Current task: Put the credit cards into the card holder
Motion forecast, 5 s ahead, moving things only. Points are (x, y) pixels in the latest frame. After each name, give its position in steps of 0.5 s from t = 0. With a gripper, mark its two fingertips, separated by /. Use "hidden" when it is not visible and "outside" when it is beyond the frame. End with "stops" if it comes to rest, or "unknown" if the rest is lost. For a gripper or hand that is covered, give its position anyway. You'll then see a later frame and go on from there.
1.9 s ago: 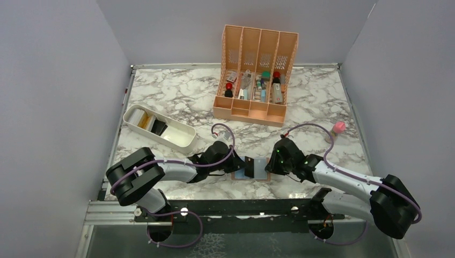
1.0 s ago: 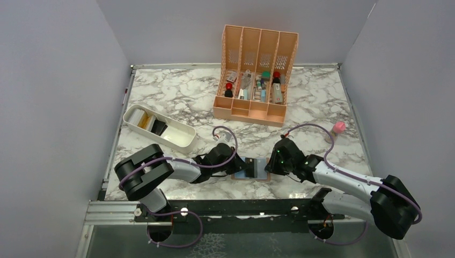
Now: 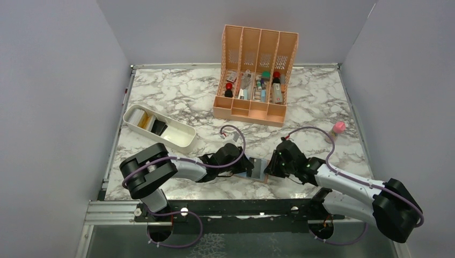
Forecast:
robot's left gripper: (251, 166)/(253, 165) (251, 165)/(255, 165) (253, 165)/(257, 164) (254, 163)/(258, 163) (242, 153)/(247, 152) (225, 145)/(231, 146) (216, 150)/(222, 151) (215, 149)/(221, 150) (211, 147)/(217, 147) stops
robot's right gripper: (265, 171)/(268, 172) (264, 171)/(267, 171) (264, 168)/(267, 168) (266, 163)/(273, 164) (262, 160)/(271, 162) (244, 163)/(254, 163) (241, 166)/(252, 166) stops

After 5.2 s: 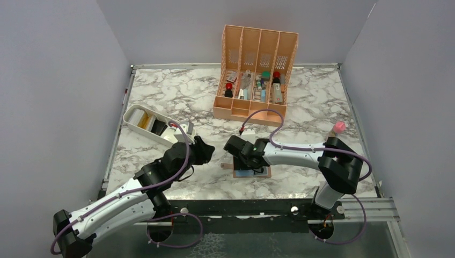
robot's left gripper: (207, 147)/(213, 147) (206, 147)/(212, 147) (213, 154)/(217, 154) (228, 160)/(228, 160) (238, 156)/(238, 156) (245, 159)/(245, 159) (255, 161)/(255, 161) (256, 160)/(256, 160) (243, 144)/(245, 144) (196, 111)/(201, 111) (155, 110)/(165, 111)
robot's right gripper: (237, 166)/(249, 166) (237, 167)/(247, 167) (241, 167)/(243, 166) (241, 167)/(242, 167) (241, 167)/(242, 167) (242, 166)/(249, 166) (251, 161)/(254, 161) (252, 168)/(254, 168) (255, 170)/(257, 170) (260, 168)/(266, 168) (255, 159)/(266, 158)

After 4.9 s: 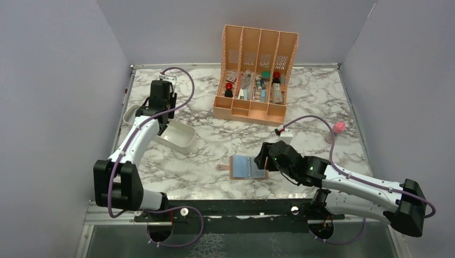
black credit card: hidden hidden hidden hidden hidden hidden hidden hidden (178, 105) (207, 128) (235, 151)
robot's left gripper: (159, 109)/(168, 110) (142, 119)/(155, 122) (137, 121)/(151, 124) (132, 116)/(145, 119) (135, 117)/(145, 119) (139, 116)/(143, 118) (142, 115)/(142, 115) (146, 110)/(146, 110) (171, 100)/(171, 100) (211, 126)/(211, 126) (235, 150)/(235, 150)
robot's right gripper: (255, 159)/(267, 159) (251, 154)/(262, 153) (250, 153)/(262, 152) (248, 154)/(260, 153) (248, 154)/(260, 153) (249, 154)/(261, 153) (248, 154)/(260, 153) (247, 156)/(259, 154) (248, 158)/(259, 157) (263, 162)/(271, 163) (262, 164)/(268, 165)

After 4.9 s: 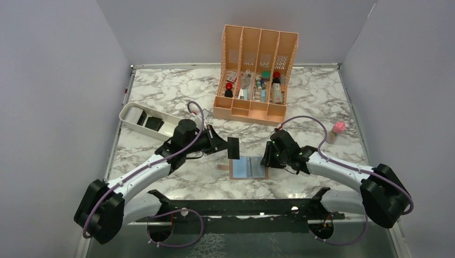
black credit card: (233, 148) (242, 163) (244, 167) (246, 167) (248, 168) (246, 168) (246, 168) (247, 167) (249, 167) stops
robot's left gripper: (231, 145)/(231, 145) (240, 161)/(240, 161) (242, 164)/(242, 164) (244, 165)/(244, 165) (246, 165)/(246, 165) (243, 165)/(243, 165) (243, 164)/(243, 164) (244, 164)/(244, 164) (247, 164)/(248, 164) (243, 162)/(247, 162) (250, 165)/(253, 164)

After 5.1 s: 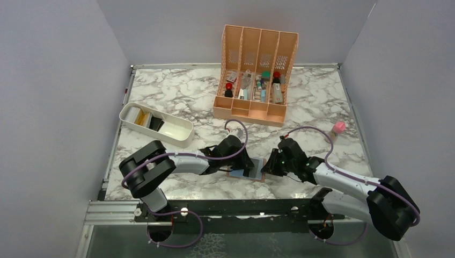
robot's left gripper: (251, 165)/(253, 165) (246, 166)/(252, 165) (244, 165)/(251, 165) (246, 165)/(253, 164) (250, 166)/(257, 165) (249, 166)/(256, 165) (250, 166)/(257, 165) (250, 167)/(257, 167) (252, 167)/(259, 167) (248, 164)/(256, 164) (219, 155)/(229, 155)
robot's right gripper: (262, 170)/(265, 171) (262, 170)/(264, 171) (262, 170)/(264, 171) (262, 171)/(265, 171) (262, 171)/(265, 172) (262, 170)/(265, 171) (269, 169)/(271, 170) (272, 168)/(275, 168) (267, 166)/(269, 167) (266, 166)/(268, 167) (261, 169)/(268, 171)

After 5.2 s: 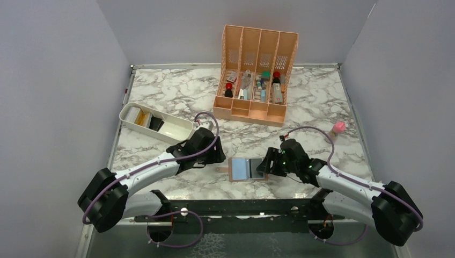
robot's left gripper: (213, 158)/(225, 157) (214, 162)/(225, 161) (219, 168)/(226, 168) (226, 166)/(226, 166) (232, 168)/(232, 168) (237, 167)/(237, 167) (235, 167)/(236, 167) (234, 167)/(237, 166) (234, 167)/(238, 166) (228, 167)/(234, 166) (222, 166)/(222, 166)
robot's right gripper: (257, 169)/(267, 171) (253, 167)/(265, 170) (255, 167)/(266, 169) (250, 167)/(260, 170) (244, 164)/(251, 167) (246, 165)/(251, 166) (248, 167)/(251, 168) stops

